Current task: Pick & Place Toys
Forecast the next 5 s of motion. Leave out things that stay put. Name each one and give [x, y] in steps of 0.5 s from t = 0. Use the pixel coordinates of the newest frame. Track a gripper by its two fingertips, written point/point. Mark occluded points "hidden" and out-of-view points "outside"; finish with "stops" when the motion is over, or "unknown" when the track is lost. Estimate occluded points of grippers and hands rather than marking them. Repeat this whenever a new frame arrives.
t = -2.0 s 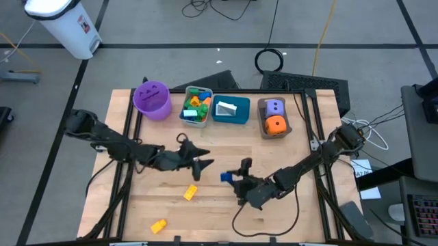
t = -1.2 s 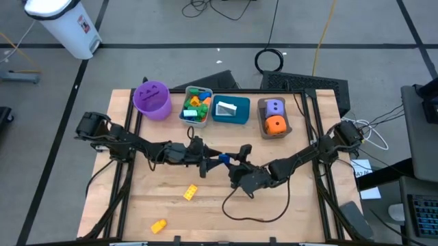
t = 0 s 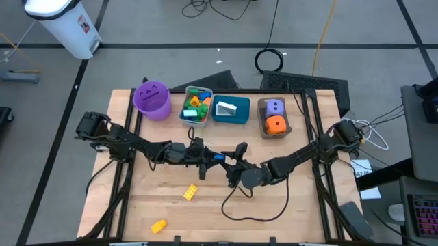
blue toy block: [219, 158] [216, 155] [198, 121] [194, 114] hidden [194, 118] stops
robot's left gripper: [223, 157]/[223, 160] [220, 153]/[221, 157] [201, 121]/[204, 124] [195, 112]/[199, 115] [197, 108]/[202, 113] [185, 125]/[187, 131] [181, 152]/[182, 159] [187, 174]/[188, 181] [185, 186]/[189, 192] stops
robot's right gripper: [219, 160]/[221, 152] [229, 156]/[231, 147] [235, 161]/[237, 152] [236, 158]/[238, 149] [235, 159]/[238, 149] [232, 168]/[233, 158] [227, 182]/[226, 171] [229, 186]/[228, 175] [231, 186]/[230, 175] [233, 191]/[231, 180] [235, 194]/[233, 184]

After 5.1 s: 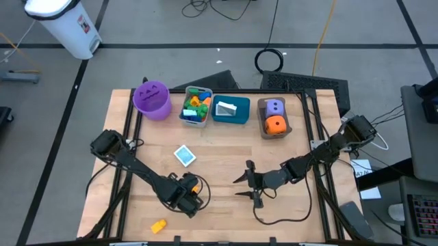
robot's left gripper: [186, 186]/[191, 191] [187, 188]/[192, 193] [188, 187]/[192, 191] [189, 185]/[192, 189] [189, 178]/[192, 182] [191, 174]/[193, 176] [185, 174]/[191, 181] [184, 177]/[191, 186] [186, 186]/[193, 196] stops

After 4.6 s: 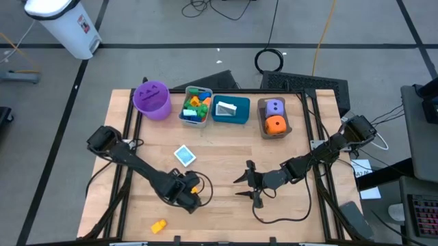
yellow studded brick: [192, 192] [192, 192] hidden hidden hidden hidden hidden hidden [194, 103] stops
robot's left gripper: [186, 183]/[194, 193] [185, 183]/[192, 194] [185, 184]/[192, 195] [188, 185]/[192, 192] [194, 158]/[198, 163] [197, 110]/[201, 114] [191, 100]/[197, 103] [190, 94]/[200, 98] [191, 99]/[197, 107] [207, 142]/[208, 154] [209, 157]/[207, 171]
robot's right gripper: [235, 194]/[233, 184] [235, 194]/[233, 184] [235, 194]/[233, 184] [235, 194]/[233, 184] [235, 194]/[233, 184] [235, 194]/[233, 183] [235, 193]/[233, 183] [235, 192]/[233, 181] [234, 192]/[232, 182] [230, 190]/[228, 179] [227, 180]/[226, 170]

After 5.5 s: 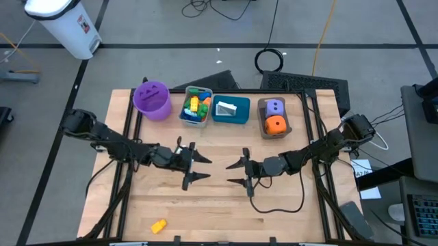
robot's left gripper: [212, 162]/[211, 175] [214, 153]/[215, 165] [213, 155]/[214, 167] [207, 164]/[204, 177] [189, 150]/[184, 161] [188, 148]/[184, 160] [189, 145]/[185, 157] [189, 142]/[184, 157] [190, 145]/[183, 162] [190, 148]/[181, 162] [189, 149]/[180, 163]

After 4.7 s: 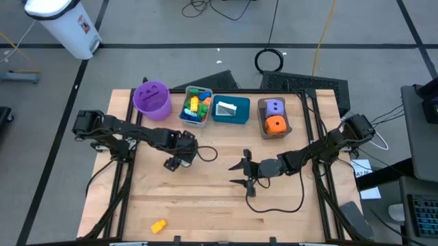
blue and white card deck: [185, 156] [185, 156] [185, 156] hidden hidden hidden hidden [206, 139] stops
robot's left gripper: [190, 147]/[181, 161] [189, 148]/[180, 162] [188, 147]/[180, 161] [189, 142]/[181, 157] [187, 144]/[181, 158] [186, 146]/[181, 157] [195, 136]/[192, 150] [209, 134]/[206, 148] [212, 134]/[210, 147] stops
robot's right gripper: [229, 180]/[228, 170] [229, 180]/[229, 170] [229, 180]/[229, 170] [229, 181]/[229, 170] [230, 181]/[229, 170] [230, 181]/[229, 170] [227, 179]/[227, 169] [219, 142]/[223, 138] [215, 140]/[218, 137] [209, 142]/[212, 138] [211, 140]/[212, 138]

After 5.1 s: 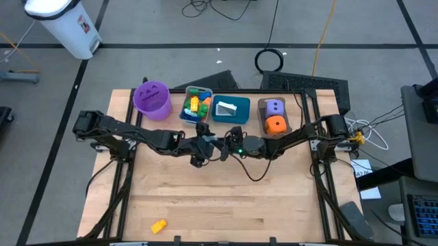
blue and white card deck: [208, 140] [208, 136] [219, 120] [223, 115] [227, 110] [229, 109] stops
robot's left gripper: [215, 135]/[213, 149] [212, 127]/[212, 145] [195, 114]/[201, 133] [202, 123]/[208, 140] [213, 132]/[217, 150] [215, 134]/[218, 152] [201, 138]/[204, 156] [187, 168]/[188, 186] [167, 194]/[173, 209] [155, 219]/[164, 231] [154, 220]/[163, 233]
robot's right gripper: [211, 140]/[212, 138] [210, 141]/[211, 140] [224, 121]/[225, 119] [231, 110]/[232, 108] [232, 113]/[234, 111] [231, 113]/[235, 110] [225, 125]/[229, 118] [226, 164]/[227, 155] [228, 179]/[228, 171] [230, 187]/[230, 179] [229, 186]/[229, 177]

